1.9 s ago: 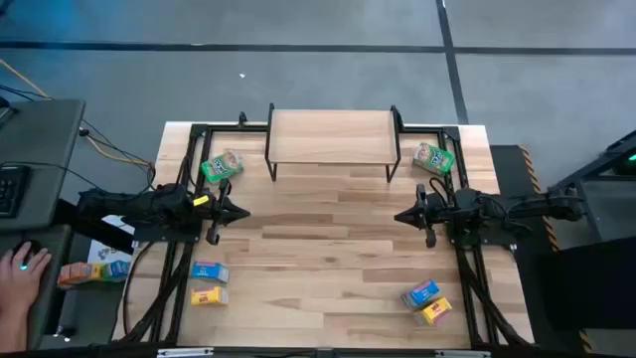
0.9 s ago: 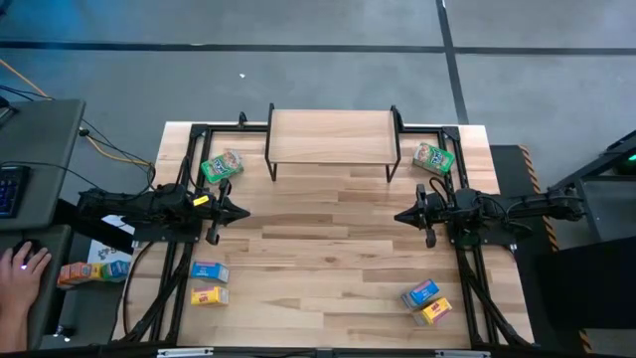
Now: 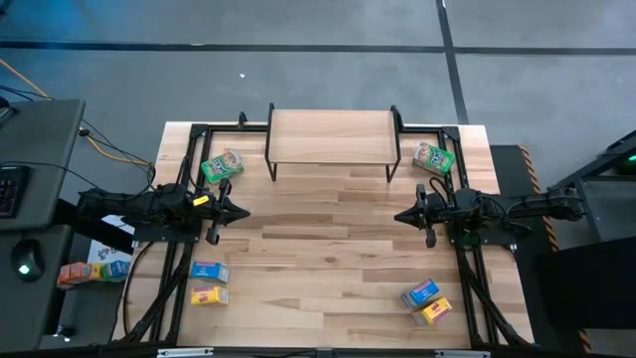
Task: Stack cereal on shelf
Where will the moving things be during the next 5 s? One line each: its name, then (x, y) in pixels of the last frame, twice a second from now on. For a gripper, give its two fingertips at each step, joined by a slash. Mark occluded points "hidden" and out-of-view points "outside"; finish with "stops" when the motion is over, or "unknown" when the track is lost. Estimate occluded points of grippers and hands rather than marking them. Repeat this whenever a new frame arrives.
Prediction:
robot's right gripper: (394, 218)/(394, 218) (394, 218)/(394, 218) (394, 218)/(394, 218) (394, 218)/(394, 218) (394, 218)/(394, 218) (394, 218)/(394, 218) (394, 218)/(394, 218) (411, 177)/(411, 177) (425, 138)/(432, 136) (439, 151)/(454, 155) (439, 147)/(451, 152)

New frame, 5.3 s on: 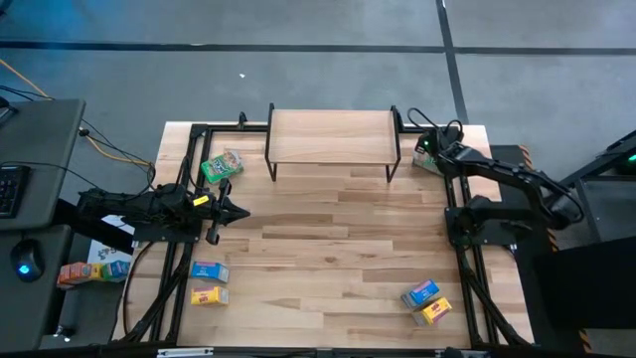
green cereal box: (433, 159) (433, 159) (429, 164) (424, 176) (418, 190) (410, 200) (403, 208) (395, 217) (381, 216) (374, 213) (374, 213)
robot's right gripper: (442, 146)/(444, 147) (439, 143)/(440, 143) (431, 150)/(431, 150) (425, 164)/(425, 164) (424, 177)/(424, 177) (417, 189)/(417, 189) (419, 207)/(419, 207) (406, 220)/(406, 220) (390, 228)/(390, 228) (379, 227)/(379, 227) (399, 196)/(399, 196)

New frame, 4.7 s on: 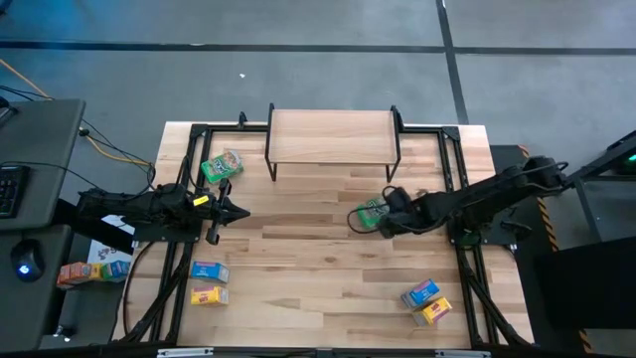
green cereal box: (374, 213) (374, 213) (374, 213) (362, 220) (351, 226) stops
robot's left gripper: (250, 215)/(250, 215) (250, 215)/(250, 215) (250, 215)/(250, 215) (250, 215)/(250, 215) (250, 215)/(250, 215) (250, 215)/(250, 215) (242, 203)/(242, 203) (281, 213)/(281, 213) (311, 222)/(311, 222) (322, 217)/(322, 217) (324, 221)/(324, 221)
robot's right gripper: (393, 208)/(393, 208) (396, 194)/(396, 194) (391, 192)/(391, 192) (380, 213)/(380, 213) (364, 230)/(364, 230) (378, 222)/(378, 222) (381, 229)/(381, 229) (381, 228)/(381, 228) (373, 231)/(373, 231) stops

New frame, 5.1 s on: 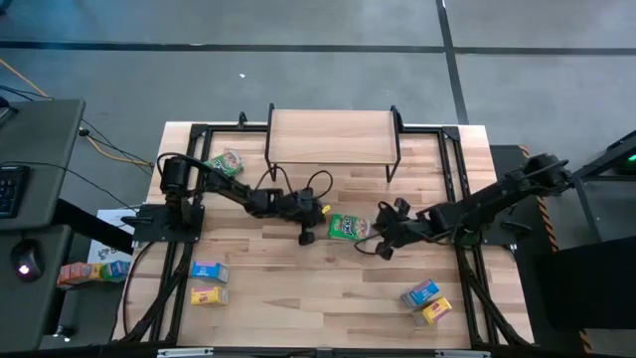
green cereal box: (349, 228) (348, 227) (350, 227) (351, 227) (340, 231) (337, 234) (337, 234) (337, 233) (340, 230) stops
robot's left gripper: (325, 224)/(325, 224) (327, 228)/(327, 228) (332, 228)/(332, 228) (340, 231)/(340, 231) (349, 228)/(349, 228) (330, 226)/(330, 226) (309, 236)/(309, 236) (318, 240)/(318, 240) (326, 231)/(326, 231) (334, 225)/(334, 225) (329, 222)/(329, 222)
robot's right gripper: (371, 227)/(371, 227) (365, 229)/(365, 229) (366, 229)/(366, 229) (367, 229)/(367, 229) (362, 228)/(362, 228) (363, 226)/(363, 226) (354, 227)/(354, 227) (351, 229)/(351, 229) (351, 227)/(351, 227) (350, 229)/(350, 229) (358, 220)/(358, 220)

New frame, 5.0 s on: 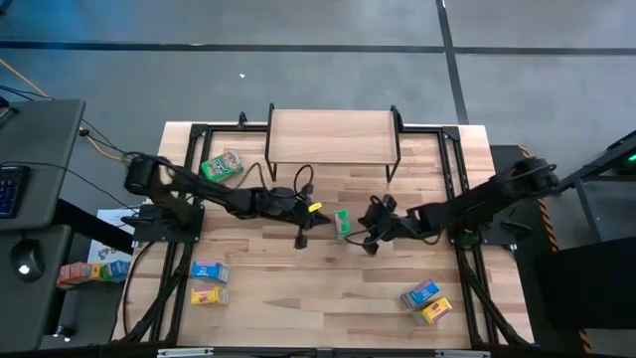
robot's left gripper: (329, 222)/(329, 222) (295, 210)/(295, 210) (285, 209)/(285, 209) stops
robot's right gripper: (358, 220)/(358, 220) (351, 213)/(355, 203) (335, 216)/(345, 201) (340, 210)/(354, 200) (340, 217)/(354, 208) (331, 220)/(344, 209) (330, 224)/(348, 211) (335, 219)/(354, 210) (332, 221)/(350, 213) stops

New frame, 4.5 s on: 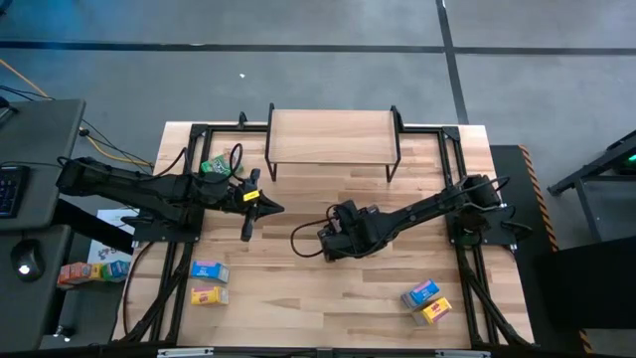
green cereal box: hidden hidden hidden (371, 200) (376, 162) (378, 125) (377, 122) (377, 118) stops
robot's right gripper: (331, 223)/(349, 214) (331, 226)/(349, 218) (339, 226)/(349, 221) (363, 231)/(367, 225) (387, 156)/(393, 150) (380, 122)/(383, 115) (379, 119)/(381, 112) (378, 121)/(380, 114) (378, 115)/(383, 103) (379, 96)/(386, 84) (381, 146)/(382, 145)

